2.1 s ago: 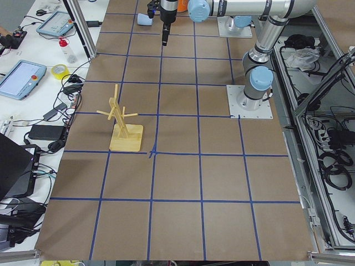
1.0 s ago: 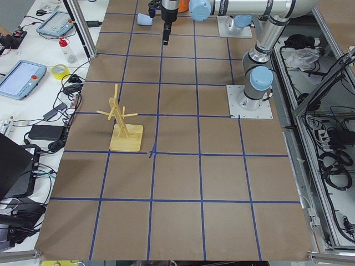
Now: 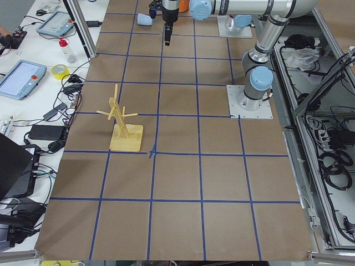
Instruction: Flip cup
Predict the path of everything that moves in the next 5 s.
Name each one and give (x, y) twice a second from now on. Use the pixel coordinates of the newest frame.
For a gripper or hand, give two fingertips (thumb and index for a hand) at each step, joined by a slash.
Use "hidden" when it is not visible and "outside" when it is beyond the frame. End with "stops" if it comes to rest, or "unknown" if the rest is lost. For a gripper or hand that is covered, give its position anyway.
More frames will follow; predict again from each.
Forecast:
light blue cup: (145, 20) (145, 20) (145, 20) (145, 20) (145, 20) (145, 20) (145, 19) (144, 17) (143, 23) (142, 33) (142, 43)
robot's right gripper: outside outside (150, 3)/outside (142, 11)/(143, 4) (140, 21)/(143, 14) (140, 25)/(143, 19) (141, 27)/(143, 20) (140, 24)/(142, 18) (139, 25)/(139, 19) (140, 38)/(136, 31) (148, 52)/(139, 46)

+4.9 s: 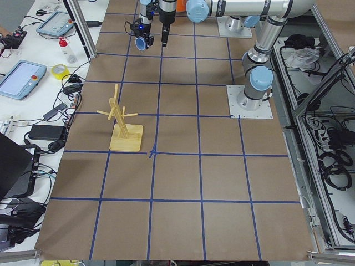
light blue cup: (142, 43) (146, 51) (151, 58) (154, 63) (154, 66) (155, 66) (155, 66) (155, 66) (155, 66) (154, 66) (152, 64)
robot's left gripper: (164, 47)/(166, 36) (164, 47)/(166, 36) (164, 47)/(166, 36) (163, 51)/(164, 39) (163, 50)/(165, 39) (164, 51)/(165, 39) (163, 52)/(164, 40) (153, 56)/(155, 43) (150, 67)/(152, 53) (154, 71)/(155, 57) (154, 64)/(154, 55)
robot's right gripper: (147, 50)/(139, 44) (153, 61)/(143, 58) (157, 64)/(146, 62) (160, 69)/(149, 67) (161, 71)/(150, 69) (161, 69)/(148, 67) (157, 58)/(144, 55) (153, 25)/(141, 21) (156, 6)/outside (158, 0)/outside outside

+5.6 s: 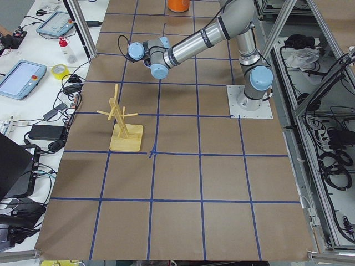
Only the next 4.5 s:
light blue cup: (150, 61) (138, 72) (130, 82) (131, 88) (133, 90) stops
operator's hand: (4, 40)/(7, 44) (11, 33)/(15, 36) (15, 28)/(19, 30) stops
robot's left gripper: (150, 56)/(150, 55) (138, 64)/(138, 63) (131, 78)/(131, 77) (135, 84)/(135, 84) (135, 86)/(136, 84) (135, 73)/(139, 64) (147, 51)/(150, 41) (156, 43)/(158, 33) (160, 41)/(162, 31) (159, 40)/(162, 30)

